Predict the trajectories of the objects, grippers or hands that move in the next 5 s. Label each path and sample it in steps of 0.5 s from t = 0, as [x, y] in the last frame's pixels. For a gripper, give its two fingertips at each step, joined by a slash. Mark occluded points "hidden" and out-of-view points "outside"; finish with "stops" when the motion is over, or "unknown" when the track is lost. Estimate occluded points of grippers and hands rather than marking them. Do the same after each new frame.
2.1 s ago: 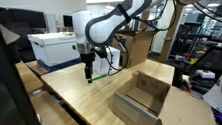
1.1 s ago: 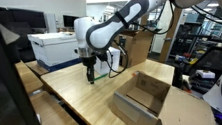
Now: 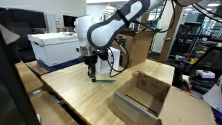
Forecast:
green pen: [105, 81] [108, 83] [109, 86] [108, 91] [104, 90] [95, 77] [88, 66] [90, 63] [93, 61] [95, 58] [94, 57]
gripper: [94, 80]/[94, 81] [96, 82]/[95, 83] [97, 83]/[97, 84] [97, 90]/[97, 90] [91, 86]/[91, 87] [76, 69]/[76, 70] [77, 62]/[76, 62] [83, 61]/[82, 62] [86, 56]/[85, 57] [90, 53]/[89, 53] [90, 52]/[89, 52]

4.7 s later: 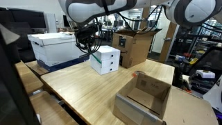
green pen: [95, 57] [92, 57] [89, 59] [88, 57] [98, 44] [112, 31] [122, 28] [132, 25] [141, 23] [144, 23] [140, 29]
gripper: [91, 52]/[90, 52] [88, 51]/[87, 51] [85, 52]/[84, 52] [81, 54]/[80, 54] [95, 38]/[94, 39] [104, 30]/[103, 31] [112, 32]/[111, 33] [121, 30]/[121, 30] [132, 29]/[131, 29] [134, 27]/[133, 28] [129, 28]/[129, 28]

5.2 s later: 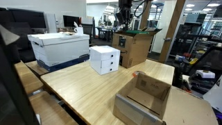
green pen: [138, 32] [128, 46] [119, 56] [112, 58] [108, 57] [107, 55] [106, 53] [105, 51] [105, 49] [104, 49] [102, 48]
gripper: [126, 32]/[125, 32] [115, 45]/[114, 45] [112, 52]/[111, 52] [104, 53]/[103, 53] [102, 52]/[101, 52] [103, 49]/[102, 50] [103, 48]/[102, 48] [104, 48]/[102, 48] [105, 47]/[104, 47] [107, 47]/[104, 47] [110, 46]/[103, 47]

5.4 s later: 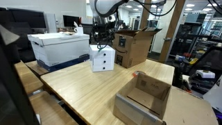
green pen: [101, 48] [101, 49] [101, 50] [102, 52] stops
small white three-drawer unit: [102, 58] [101, 60] [100, 61] [100, 62] stops
gripper: [112, 45]/[101, 47] [110, 46]/[99, 49] [109, 47]/[98, 50] [109, 48]/[99, 52] [109, 47]/[100, 51] [107, 42]/[96, 44] [111, 33]/[101, 34] [127, 29]/[117, 28] [136, 33]/[129, 32] [141, 40]/[134, 42] [145, 50]/[137, 54]

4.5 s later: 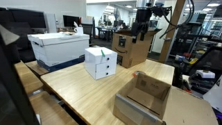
gripper: [141, 41]/[134, 43] [146, 51]/[137, 54] [148, 56]/[139, 60] [148, 56]/[140, 60] [148, 60]/[140, 64] [150, 66]/[142, 70] [147, 70]/[139, 74] [143, 72]/[135, 76] [141, 73]/[133, 77] [140, 75]/[134, 78] [138, 76]/[136, 77]

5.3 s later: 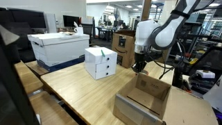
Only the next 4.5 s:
green pen: [103, 53] [103, 53] [103, 53] [103, 53] [103, 53] [103, 52] [101, 52] [99, 52] stops
orange tape roll: [142, 74] [142, 66] [136, 58] [127, 56] [122, 51] [118, 45] [114, 47] [110, 49] [106, 50] [105, 50]
gripper: [138, 76]/[138, 76] [138, 68]/[137, 68] [132, 59]/[131, 59] [123, 59]/[122, 59] [114, 56]/[113, 57] [113, 47]/[112, 48] [110, 50]/[109, 50] [104, 52]/[103, 52] [101, 52]/[100, 52] [99, 51]/[98, 51]

